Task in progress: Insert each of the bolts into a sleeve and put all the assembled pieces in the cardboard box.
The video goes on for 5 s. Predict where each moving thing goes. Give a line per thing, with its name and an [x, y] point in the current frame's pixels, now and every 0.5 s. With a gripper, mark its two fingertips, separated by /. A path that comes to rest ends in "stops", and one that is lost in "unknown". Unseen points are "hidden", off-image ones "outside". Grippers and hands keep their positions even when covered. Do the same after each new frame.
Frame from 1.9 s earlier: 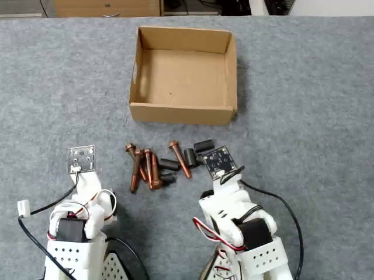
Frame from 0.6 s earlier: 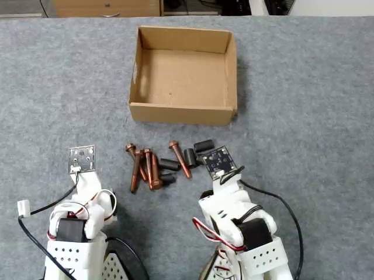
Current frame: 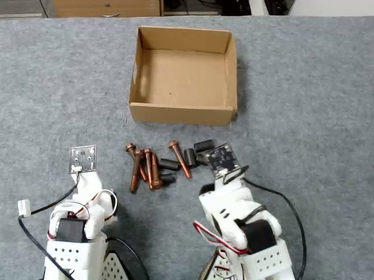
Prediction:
left gripper: [94, 197]/[101, 198] [72, 197]/[79, 197] [50, 197]/[57, 196] [28, 197]/[34, 195] [29, 198]/[35, 196] stops
right gripper: [211, 186]/[204, 188] [211, 173]/[207, 178] [211, 161]/[210, 167] [212, 148]/[213, 156] [209, 153]/[211, 162] [207, 158]/[208, 168] [205, 159]/[207, 173] [205, 156]/[208, 171] [207, 153]/[210, 167] [211, 145]/[214, 156] [207, 144]/[210, 155]

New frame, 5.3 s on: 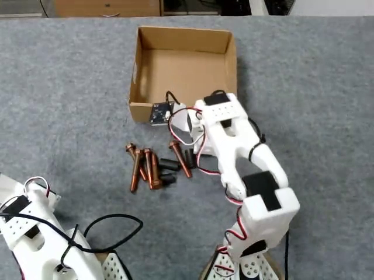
black sleeve: hidden hidden hidden hidden hidden hidden hidden [255, 97] [259, 117] [264, 144] [269, 171]
left gripper: [30, 199]/[37, 197] [32, 199]/[38, 197] [32, 199]/[38, 197] [32, 199]/[38, 197] [32, 199]/[38, 197] [32, 199]/[38, 197] [32, 199]/[38, 197] [37, 192]/[44, 191] [64, 182]/[72, 182] [98, 171]/[109, 173] [132, 159]/[145, 163]
right gripper: [205, 143]/[207, 155] [205, 145]/[207, 158] [206, 149]/[209, 164] [207, 151]/[210, 167] [208, 153]/[211, 167] [209, 155]/[211, 168] [216, 141]/[218, 152] [250, 106]/[242, 110] [266, 115]/[252, 116] [272, 143]/[256, 143] [278, 171]/[260, 169]

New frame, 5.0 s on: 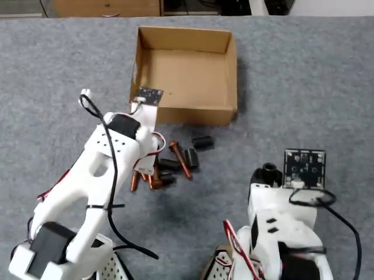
black sleeve: [269, 173] [261, 167] [260, 163] [260, 163] [260, 163] [259, 160] [251, 146] [237, 129] [202, 147] [198, 154] [183, 160]
copper bolt: [136, 170] [136, 170] [136, 170] [134, 170] [131, 168] [128, 160] [117, 135] [101, 104] [112, 116] [137, 124] [151, 120]
left gripper: [134, 159]/[147, 163] [130, 159]/[144, 163] [132, 159]/[146, 163] [130, 160]/[142, 163] [129, 159]/[138, 162] [126, 151]/[134, 153] [113, 126]/[120, 127] [96, 98]/[103, 96] [106, 109]/[113, 110] [130, 116]/[137, 119] [144, 112]/[151, 116]
right gripper: [278, 173]/[260, 171] [270, 167]/[252, 167] [269, 163]/[251, 163] [269, 163]/[251, 163] [269, 163]/[251, 163] [268, 160]/[250, 159] [260, 145]/[242, 145] [245, 126]/[228, 129] [211, 144]/[196, 150] [205, 150]/[191, 159] [190, 155]/[176, 165]

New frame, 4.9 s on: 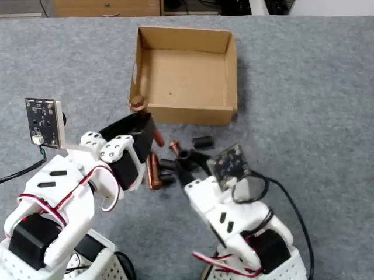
black sleeve: [185, 160] [175, 162] [176, 160] [176, 160] [176, 160] [177, 161] [181, 163] [199, 143] [222, 116] [244, 89] [221, 28]
copper bolt: [148, 120] [159, 121] [160, 123] [161, 128] [165, 135] [169, 142] [178, 153] [198, 136] [221, 112] [244, 87] [221, 29]
left gripper: [141, 112]/[149, 116] [152, 113]/[159, 116] [153, 114]/[160, 118] [155, 119]/[163, 123] [159, 126]/[166, 129] [163, 134]/[173, 139] [169, 147]/[186, 155] [153, 151]/[167, 158] [132, 153]/[142, 158] [110, 155]/[116, 157] [100, 162]/[106, 164]
right gripper: [192, 155]/[179, 164] [182, 156]/[169, 167] [183, 155]/[169, 165] [183, 155]/[169, 165] [183, 155]/[169, 165] [184, 156]/[171, 166] [188, 159]/[174, 170] [207, 138]/[192, 145] [229, 111]/[213, 114] [252, 83]/[234, 83] [230, 27]/[212, 27]

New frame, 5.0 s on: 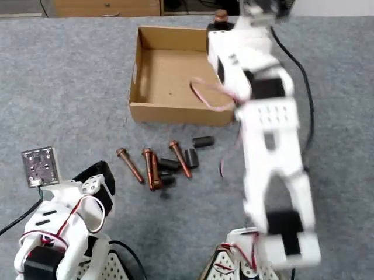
black sleeve: [221, 28] hidden hidden hidden [221, 93] hidden [221, 93] stops
copper bolt: [221, 29] [210, 82] hidden hidden [222, 96] hidden [222, 96] stops
right gripper: [230, 27]/[212, 27] [217, 78]/[205, 80] [226, 91]/[212, 93] [240, 66]/[224, 69] [254, 41]/[236, 45] [227, 93]/[210, 95] [207, 140]/[193, 144] [200, 153]/[186, 158] [199, 154]/[185, 159] [199, 155]/[184, 160] [200, 157]/[184, 162]

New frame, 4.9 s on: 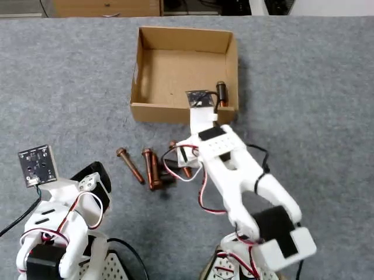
copper bolt: [130, 165] [130, 165] [130, 165] [130, 165] [130, 165] [130, 165] [130, 165] [131, 164] [133, 163] [132, 160] [124, 142]
left gripper: [95, 163]/[101, 164] [95, 163]/[101, 164] [95, 163]/[101, 164] [96, 161]/[102, 162] [101, 153]/[107, 153] [107, 156]/[118, 151] [113, 159]/[128, 148] [119, 160]/[133, 149] [124, 160]/[134, 153] [125, 157]/[133, 152] [117, 138]/[124, 133]
right gripper: [200, 157]/[184, 162] [199, 158]/[182, 162] [198, 160]/[183, 163] [201, 154]/[189, 156] [220, 130]/[207, 133] [228, 127]/[215, 129] [236, 125]/[222, 125] [239, 124]/[226, 124] stops

